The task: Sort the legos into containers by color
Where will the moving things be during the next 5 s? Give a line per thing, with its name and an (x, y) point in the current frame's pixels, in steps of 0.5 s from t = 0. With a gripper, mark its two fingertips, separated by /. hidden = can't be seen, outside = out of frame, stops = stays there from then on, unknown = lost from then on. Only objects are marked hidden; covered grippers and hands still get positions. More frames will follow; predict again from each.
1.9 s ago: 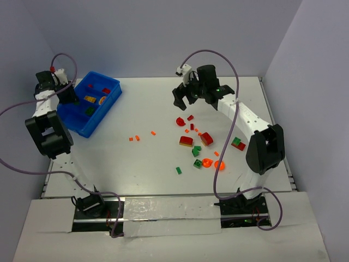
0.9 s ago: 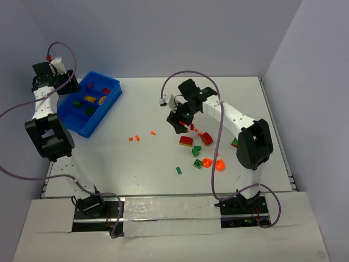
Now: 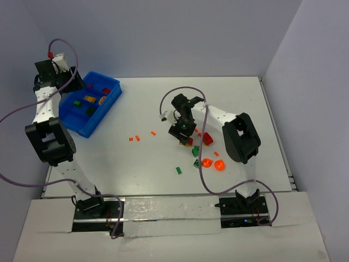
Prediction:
red curved brick: (186, 140) (186, 140) (174, 112) (159, 93) (153, 94) (151, 94) (156, 91) (166, 88) (172, 88) stops
long yellow brick: (186, 144) (186, 143) (172, 115) (156, 95) (149, 96) (147, 97) (141, 100) (103, 86) (85, 86) (91, 88) (92, 92)
robot's left gripper: (75, 87)/(86, 85) (76, 89)/(87, 87) (99, 90)/(106, 90) (133, 91)/(135, 94) (144, 90)/(143, 93) (147, 90)/(147, 92) (136, 95)/(136, 97) (97, 82)/(101, 83) (80, 83)/(86, 82) (86, 86)/(91, 85) (86, 90)/(92, 87)
robot's right gripper: (184, 145)/(188, 136) (186, 144)/(188, 139) (173, 116)/(176, 111) (155, 99)/(157, 95) (151, 97)/(152, 94) (149, 98)/(151, 95) (157, 91)/(158, 89) (168, 89)/(170, 87) (170, 90)/(173, 88) stops

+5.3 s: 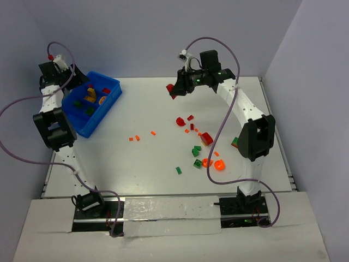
red curved brick: (171, 91) (161, 91) (156, 91) (152, 92) (149, 93) (130, 89) (110, 85) (91, 82) (95, 84) (99, 87) (100, 87)
robot's left gripper: (80, 83)/(89, 79) (111, 72)/(118, 72) (140, 86)/(141, 88) (144, 84)/(143, 91) (148, 86)/(147, 91) (147, 87)/(147, 90) (105, 65)/(109, 67) (86, 76)/(92, 76) (86, 73)/(92, 73) (84, 78)/(97, 79) (82, 67)/(97, 68)
robot's right gripper: (169, 94)/(172, 91) (160, 93)/(163, 89) (149, 95)/(151, 90) (148, 96)/(148, 92) (147, 96)/(148, 92) (147, 98)/(149, 90) (162, 98)/(168, 90) (170, 96)/(179, 87) (175, 103)/(184, 93) (200, 127)/(211, 118) (206, 139)/(218, 131)

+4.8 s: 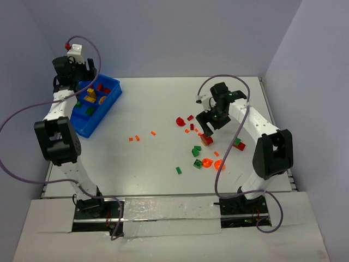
red oval brick: (207, 139) (207, 139) (208, 138) (195, 128) (174, 99) (164, 93) (161, 93) (160, 93) (169, 87) stops
yellow square brick: (205, 142) (205, 142) (206, 142) (191, 131) (168, 101) (158, 95) (154, 96) (152, 97) (114, 95) (90, 89) (94, 94)
robot's left gripper: (81, 69)/(96, 70) (84, 74)/(99, 75) (83, 73)/(98, 73) (100, 80)/(112, 82) (135, 87)/(140, 92) (149, 87)/(148, 93) (154, 89)/(152, 95) (153, 93)/(152, 96) (114, 92)/(116, 93) (85, 84)/(90, 84) (91, 90)/(96, 90)
robot's right gripper: (206, 137)/(218, 128) (201, 141)/(212, 133) (204, 140)/(212, 135) (195, 135)/(199, 132) (173, 96)/(176, 93) (163, 95)/(164, 91) (160, 95)/(161, 91) (160, 95)/(161, 91) (170, 88)/(172, 84) stops

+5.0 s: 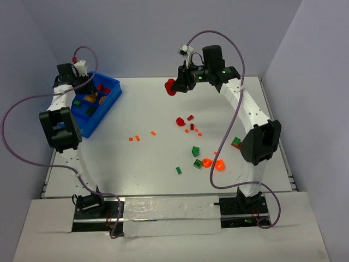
red oval brick: (171, 87) (164, 87) (152, 93) (149, 98) (149, 99) (144, 96) (105, 73) (89, 74) (88, 80) (92, 82) (95, 83)
robot's left gripper: (91, 90)/(96, 90) (98, 85)/(107, 85) (138, 85)/(138, 91) (144, 86)/(143, 95) (150, 96)/(149, 104) (149, 97)/(149, 102) (106, 71)/(109, 71) (87, 78)/(91, 75) (87, 83)/(92, 81) (90, 78)/(95, 76) (86, 77)/(96, 74)
robot's right gripper: (170, 89)/(173, 85) (162, 88)/(165, 85) (152, 96)/(153, 91) (149, 101)/(150, 95) (148, 101)/(149, 96) (148, 103)/(150, 94) (165, 97)/(173, 86) (173, 98)/(182, 86) (174, 99)/(184, 87) stops

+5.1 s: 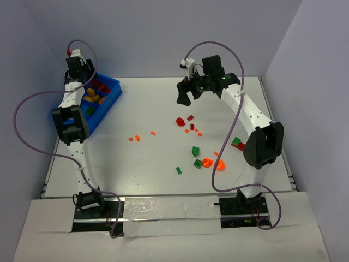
red rectangular brick: (238, 145) (238, 145) (238, 145) (238, 145) (238, 145) (238, 145) (234, 139) (199, 108) (160, 96) (156, 96) (154, 98)
green square brick: (236, 141) (236, 141) (236, 141) (236, 141) (236, 141) (236, 141) (232, 136) (200, 104) (163, 92) (159, 91) (157, 93)
robot's left gripper: (86, 77)/(96, 74) (111, 58)/(124, 62) (119, 73)/(130, 76) (120, 75)/(130, 77) (120, 76)/(130, 78) (120, 76)/(130, 79) (120, 77)/(130, 79) (129, 84)/(134, 87) (144, 88)/(146, 95) (149, 87)/(149, 96) (153, 89)/(152, 97)
robot's right gripper: (178, 101)/(188, 90) (222, 127)/(235, 118) (232, 141)/(243, 131) (233, 142)/(242, 134) (235, 144)/(241, 138) (234, 145)/(240, 139) (234, 144)/(238, 140) (193, 99)/(195, 95) (161, 94)/(163, 89) (157, 96)/(158, 91) (155, 97)/(156, 92)

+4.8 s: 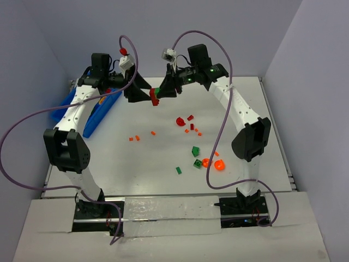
red rectangular brick: (154, 97) (151, 98) (130, 94) (104, 74) (104, 79) (106, 84) (108, 87) stops
green square brick: (158, 93) (159, 93) (175, 91) (187, 93) (188, 94) (185, 92) (165, 88) (153, 87) (152, 87) (151, 87) (149, 89)
robot's left gripper: (151, 88)/(151, 98) (153, 92)/(153, 96) (125, 90)/(126, 93) (97, 68)/(101, 67) (98, 78)/(102, 76) (98, 79)/(106, 75) (117, 69)/(122, 67) (144, 83)/(148, 84) (148, 87)/(151, 87) (150, 86)/(152, 86) (151, 89)/(152, 88)
robot's right gripper: (156, 96)/(157, 91) (155, 98)/(156, 93) (178, 92)/(180, 88) (186, 96)/(188, 92) (187, 97)/(190, 93) (184, 95)/(187, 91) (161, 92)/(164, 86) (150, 90)/(153, 84) (150, 91)/(153, 84) (147, 91)/(150, 84) (146, 94)/(151, 83)

